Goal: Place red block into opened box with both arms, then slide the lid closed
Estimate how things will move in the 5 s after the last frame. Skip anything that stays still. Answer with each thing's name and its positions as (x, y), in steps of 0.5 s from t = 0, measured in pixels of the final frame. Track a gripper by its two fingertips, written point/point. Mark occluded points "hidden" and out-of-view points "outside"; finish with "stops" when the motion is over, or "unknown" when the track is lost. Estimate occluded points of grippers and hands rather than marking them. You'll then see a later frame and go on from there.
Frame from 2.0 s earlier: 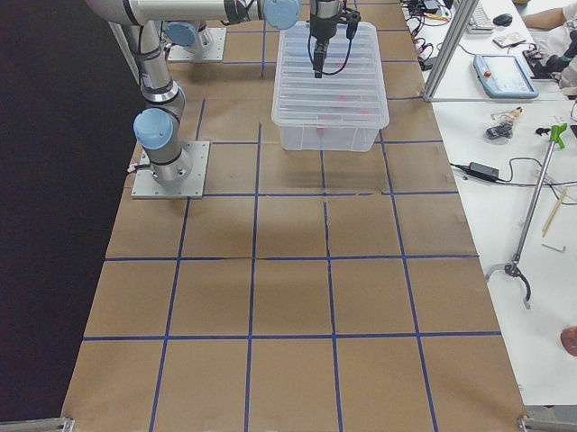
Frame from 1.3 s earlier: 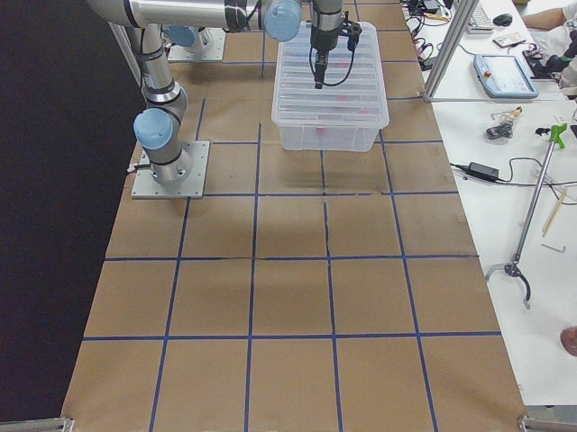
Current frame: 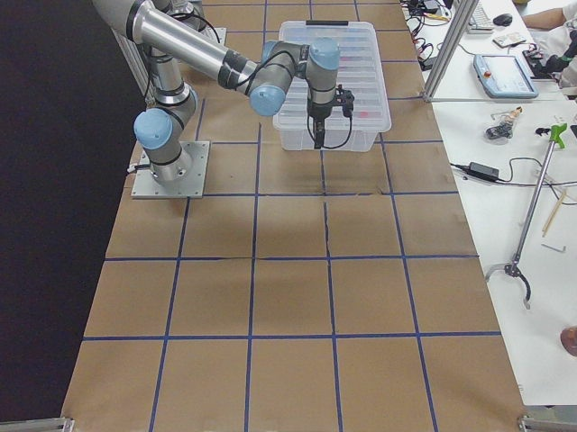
clear plastic lid: (331, 74) (331, 86) (331, 97) (331, 106) (331, 112) stops
left gripper: (318, 149)/(318, 141) (317, 162)/(317, 155) (317, 176)/(317, 169) (316, 178)/(316, 171) (315, 173)/(315, 166) (314, 138)/(314, 131) (313, 101)/(313, 95) (312, 74)/(312, 69) stops

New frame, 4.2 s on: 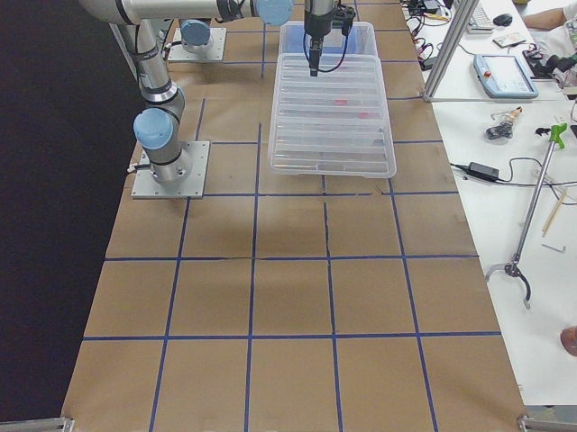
left gripper: (314, 77)/(314, 71) (313, 77)/(313, 71) (313, 77)/(313, 72) (313, 78)/(313, 72) (312, 78)/(312, 73) (313, 79)/(313, 73) (313, 79)/(313, 74) (316, 107)/(316, 101) (319, 155)/(320, 148) (320, 190)/(321, 183) (319, 209)/(320, 202)
right gripper: outside outside outside outside outside outside (322, 52)/(341, 52) (317, 38)/(337, 39) (308, 15)/(330, 17) outside outside

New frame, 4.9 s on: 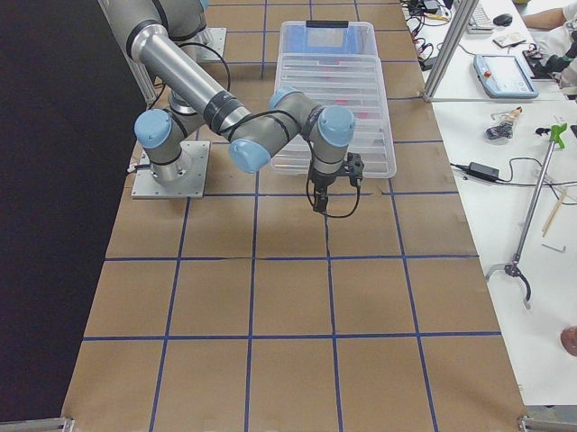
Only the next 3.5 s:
clear plastic lid: (331, 112) (331, 105) (330, 99) (330, 91) (330, 83) (329, 74) stops
left gripper: (319, 212)/(320, 204) (318, 200)/(319, 193) (316, 189)/(317, 182) (315, 178)/(316, 170) (315, 167)/(316, 160) (315, 156)/(316, 149) (317, 137)/(318, 130) (319, 118)/(320, 112)

